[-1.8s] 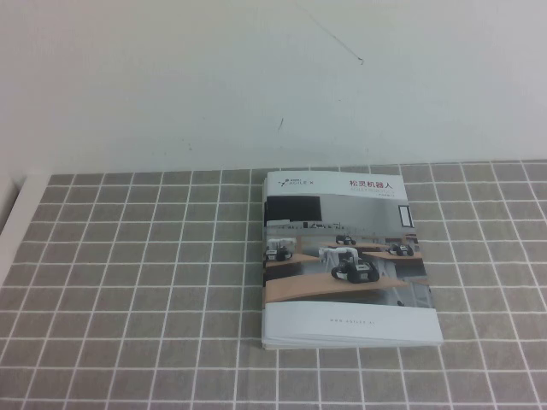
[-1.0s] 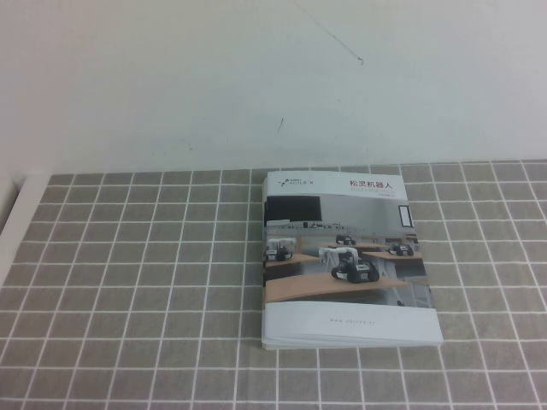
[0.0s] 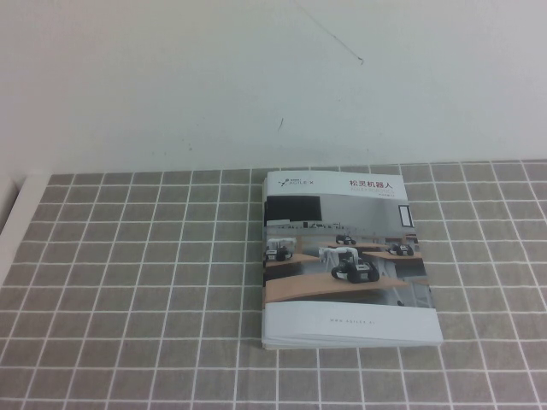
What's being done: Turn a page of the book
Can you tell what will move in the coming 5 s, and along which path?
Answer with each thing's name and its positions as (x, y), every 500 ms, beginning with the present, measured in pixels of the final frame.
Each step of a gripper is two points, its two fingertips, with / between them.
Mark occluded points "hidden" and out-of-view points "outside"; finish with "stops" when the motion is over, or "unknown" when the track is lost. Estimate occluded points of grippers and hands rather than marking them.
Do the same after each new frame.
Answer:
robot's left gripper: outside outside outside (32, 197)/(32, 197) (208, 209)/(208, 209) (273, 258)/(273, 258) (270, 287)/(270, 287) stops
robot's right gripper: outside outside outside outside (521, 287)/(521, 287) (447, 250)/(466, 246) (416, 246)/(436, 245) (403, 264)/(422, 264) (402, 263)/(420, 263) (402, 263)/(420, 263) (399, 241)/(417, 242)

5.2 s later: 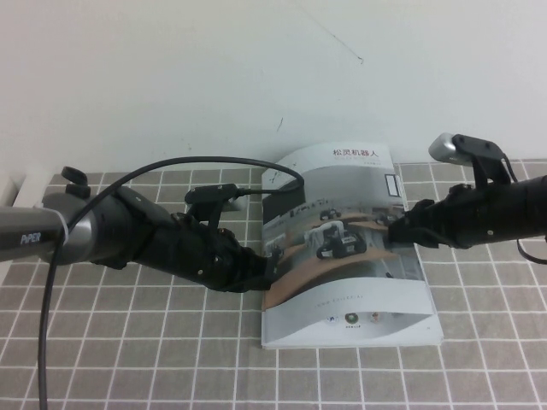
book with robot photo cover: (342, 249) (339, 241) (337, 237) (338, 239) (340, 243) (343, 246) (344, 246) (342, 243) (340, 243) (338, 242) (336, 239)
robot's left gripper: (270, 286)/(270, 286) (270, 286)/(270, 286) (270, 286)/(270, 286) (270, 287)/(270, 287) (271, 287)/(271, 287) (291, 285)/(291, 285) (294, 217)/(294, 217) (284, 170)/(284, 170) (283, 162)/(283, 162) (280, 212)/(280, 212) (269, 215)/(269, 215)
robot's right gripper: (389, 234)/(406, 235) (355, 195)/(367, 198) (344, 176)/(353, 176) (302, 200)/(312, 195) (300, 175)/(310, 171) (304, 204)/(314, 195) (308, 233)/(318, 219) (305, 237)/(316, 222) (305, 248)/(317, 234) (305, 250)/(316, 236) (305, 216)/(316, 202)

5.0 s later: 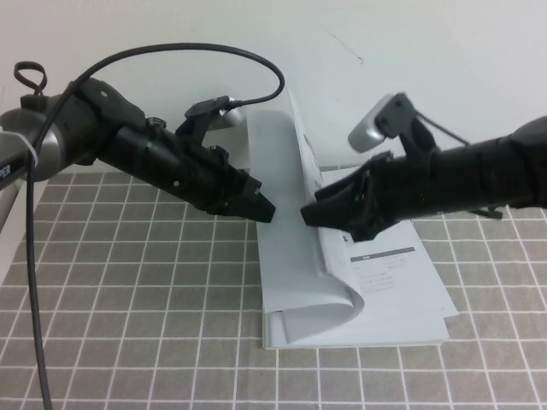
book with robot photo cover: (336, 239) (335, 239) (335, 239) (344, 249) (287, 245) (277, 257) (277, 264) (277, 266) (278, 266) (282, 265) (287, 266)
robot's left gripper: (269, 215)/(269, 215) (268, 214)/(268, 214) (268, 215)/(268, 215) (293, 138)/(293, 138) (294, 92)/(294, 92) (236, 184)/(236, 184) (221, 251)/(221, 251) (208, 254)/(208, 254) (211, 253)/(211, 253) (217, 253)/(217, 253) (220, 256)/(220, 256)
robot's right gripper: (305, 216)/(316, 202) (330, 194)/(343, 177) (337, 260)/(337, 260) (310, 252)/(311, 252) (242, 287)/(242, 287) (235, 326)/(236, 326) (262, 302)/(262, 301) (384, 266)/(384, 266) (365, 303)/(365, 303) (411, 236)/(411, 236) (438, 248)/(438, 248)

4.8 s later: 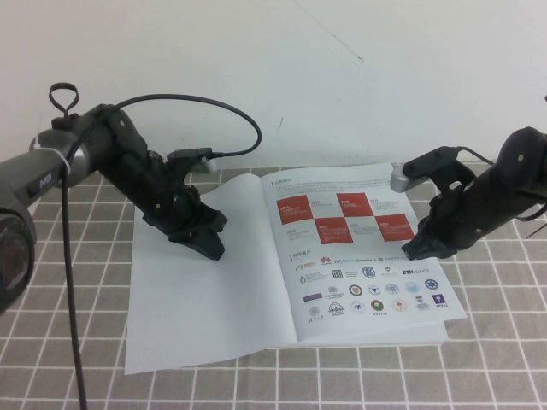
book with robot photo cover: (286, 266) (289, 266) (279, 259) stops
robot's left gripper: (218, 254)/(218, 254) (221, 254)/(221, 254) (203, 138)/(203, 138) (177, 77)/(177, 77) (94, 32)/(94, 32) (25, 231)/(25, 231) (18, 299)/(18, 299) outside (30, 405)/(30, 405) (5, 392)/(5, 392) outside
robot's right gripper: (418, 253)/(418, 253) (442, 252)/(443, 252) (428, 267)/(428, 267) (437, 224)/(438, 224) outside outside outside outside outside stops

